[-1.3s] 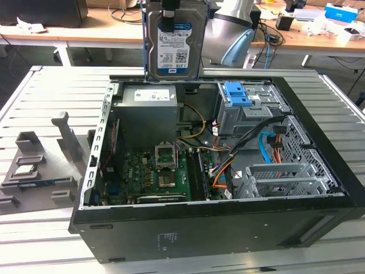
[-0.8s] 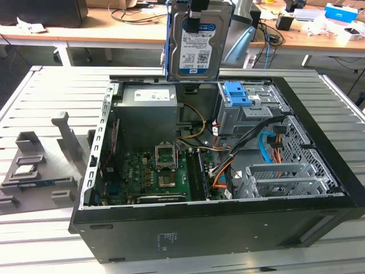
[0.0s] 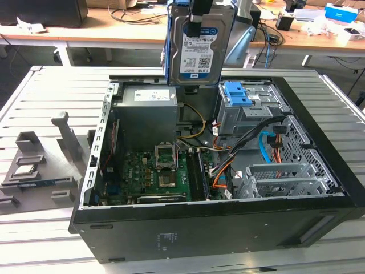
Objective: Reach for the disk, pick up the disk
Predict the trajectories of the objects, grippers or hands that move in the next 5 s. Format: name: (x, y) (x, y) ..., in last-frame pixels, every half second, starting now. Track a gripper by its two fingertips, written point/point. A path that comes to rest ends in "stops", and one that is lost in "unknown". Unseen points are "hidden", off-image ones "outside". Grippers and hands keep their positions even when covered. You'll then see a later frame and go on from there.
hard disk in blue caddy: (199, 44) (201, 48) (202, 53) (204, 57) (205, 61) (207, 67) (209, 73) (210, 79) (212, 86) (214, 92) (217, 99)
gripper: (186, 32)/(188, 38) (187, 35)/(189, 42) (188, 39)/(190, 47) (189, 42)/(191, 50) (190, 48)/(192, 56) (191, 54)/(194, 63) (192, 59)/(195, 68) (194, 64)/(197, 75) (195, 72)/(199, 83) (197, 78)/(200, 90) (198, 85)/(202, 98)

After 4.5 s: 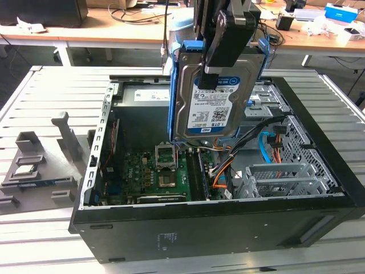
hard disk in blue caddy: (214, 92) (217, 99) (220, 109) (224, 120) (228, 124) (242, 125) (257, 126) (264, 128) (271, 129) (287, 127) (301, 126)
gripper: (197, 78)/(200, 90) (198, 85)/(202, 98) (200, 94)/(204, 108) (203, 106)/(207, 122) (206, 109)/(209, 126) (224, 111)/(229, 127) (237, 112)/(242, 128) (242, 117)/(248, 132) (251, 116)/(257, 131) (271, 114)/(278, 128) (287, 113)/(295, 126)

